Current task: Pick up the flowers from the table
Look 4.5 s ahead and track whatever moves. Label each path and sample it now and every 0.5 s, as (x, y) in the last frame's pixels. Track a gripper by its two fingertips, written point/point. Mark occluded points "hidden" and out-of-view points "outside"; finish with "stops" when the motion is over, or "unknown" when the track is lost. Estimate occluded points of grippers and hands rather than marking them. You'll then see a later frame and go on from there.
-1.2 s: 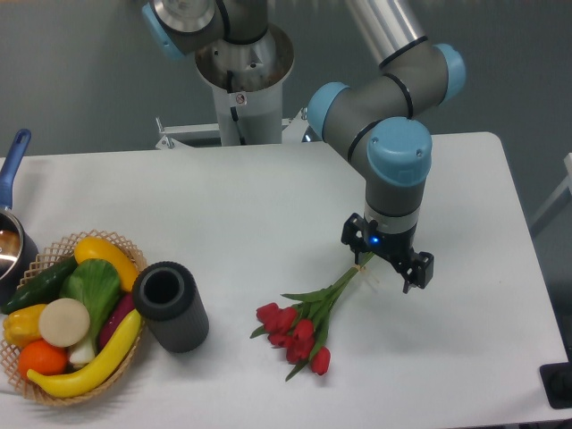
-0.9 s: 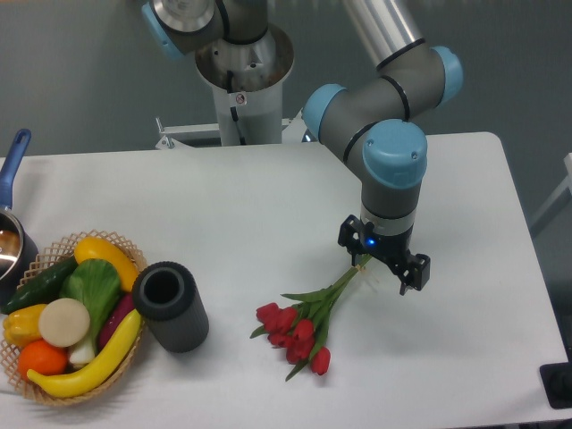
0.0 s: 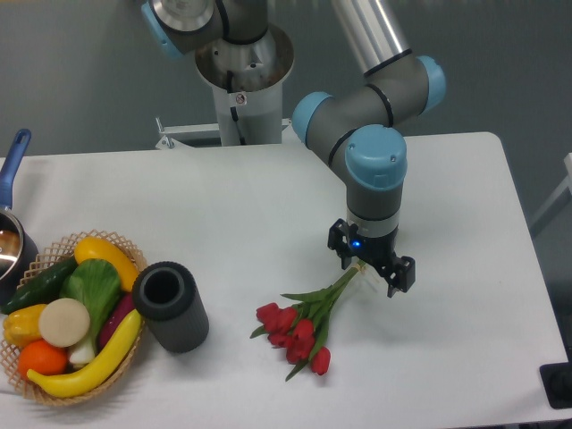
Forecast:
bunch of red tulips: (314, 312) (314, 312) (314, 312) (314, 312) (314, 312) (314, 312) (329, 315) (349, 318) (378, 312) (389, 304)
gripper: (391, 291)/(349, 266) (382, 290)/(341, 265) (376, 293)/(337, 267) (369, 293)/(331, 267) (355, 294)/(318, 268) (345, 297)/(325, 282) (332, 299)/(331, 298) (360, 289)/(359, 289) (400, 280)/(399, 280) (412, 272)/(411, 271)

